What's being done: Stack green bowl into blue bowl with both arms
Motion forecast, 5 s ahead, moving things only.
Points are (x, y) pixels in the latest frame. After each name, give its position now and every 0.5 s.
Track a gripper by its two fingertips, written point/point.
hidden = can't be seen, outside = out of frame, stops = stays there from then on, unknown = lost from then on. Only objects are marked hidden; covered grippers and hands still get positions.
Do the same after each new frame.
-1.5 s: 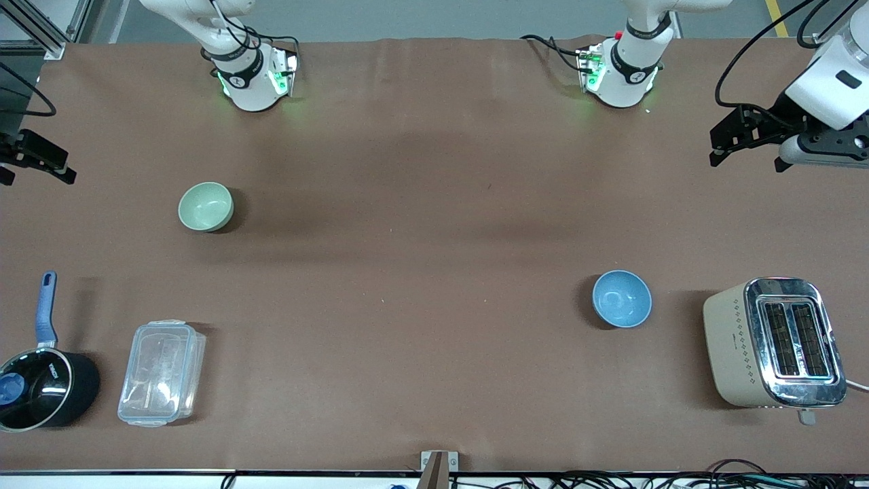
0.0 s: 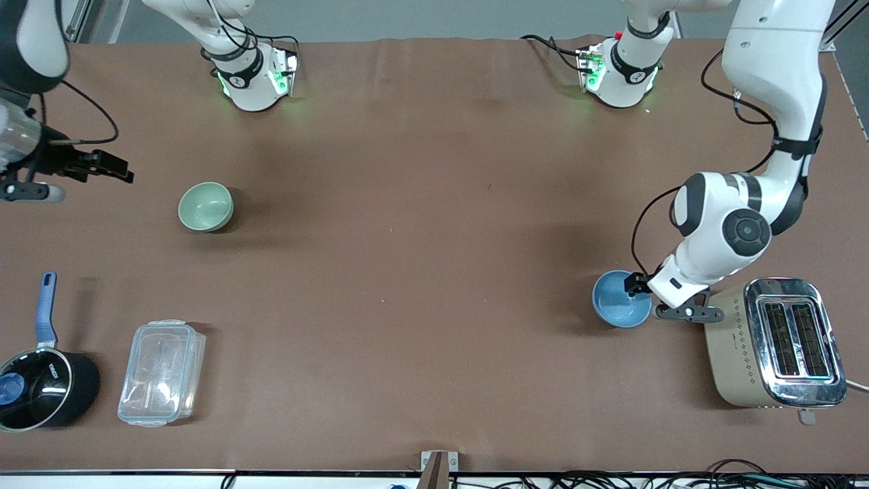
green bowl: (205, 206) (205, 206) (205, 206) (208, 206) (202, 201) (195, 203) (275, 211) (360, 222) (399, 233) (410, 238) (409, 241)
blue bowl: (622, 299) (619, 299) (587, 300) (491, 270) (427, 249) (412, 244) stops
robot's left gripper: (632, 294)/(668, 296) (634, 299)/(648, 300) (622, 306)/(624, 306) (520, 273)/(521, 273) (442, 242)/(443, 242) (431, 249)/(442, 248) (480, 281)/(520, 276) (615, 265)/(665, 266) (683, 202)/(741, 204) (716, 172)/(776, 174) (712, 171)/(771, 173)
robot's right gripper: (87, 178)/(130, 179) (129, 184)/(163, 184) (170, 193)/(196, 194) (189, 198)/(197, 198) (187, 202)/(188, 202) (165, 200)/(166, 200) (250, 214)/(252, 215) (354, 209)/(355, 209) (382, 222)/(383, 223) (393, 225)/(394, 226) (388, 228)/(391, 230)

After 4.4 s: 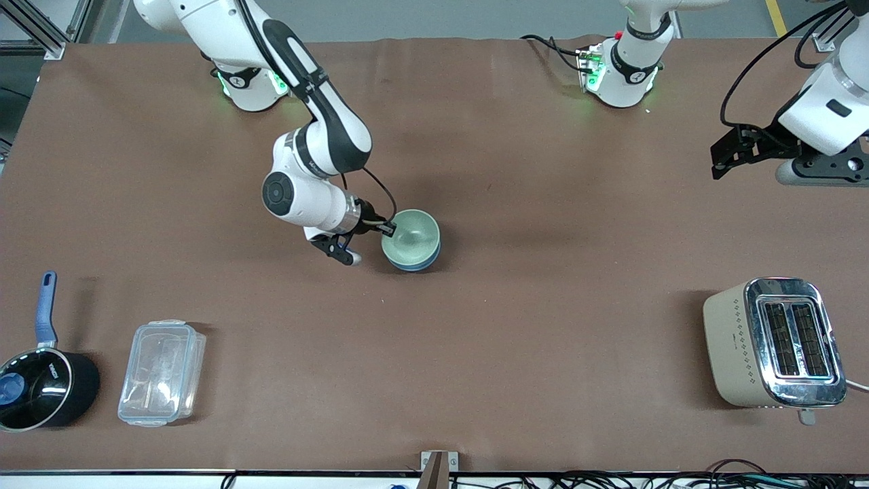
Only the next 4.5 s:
robot's right gripper: (391, 226)/(393, 227) (388, 228)/(391, 229) (388, 228)/(391, 230) (388, 227)/(393, 230) (361, 225)/(386, 238) (233, 241)/(265, 254) (149, 231)/(186, 239) (87, 215)/(128, 218) (38, 171)/(92, 172) (12, 173)/(70, 174)

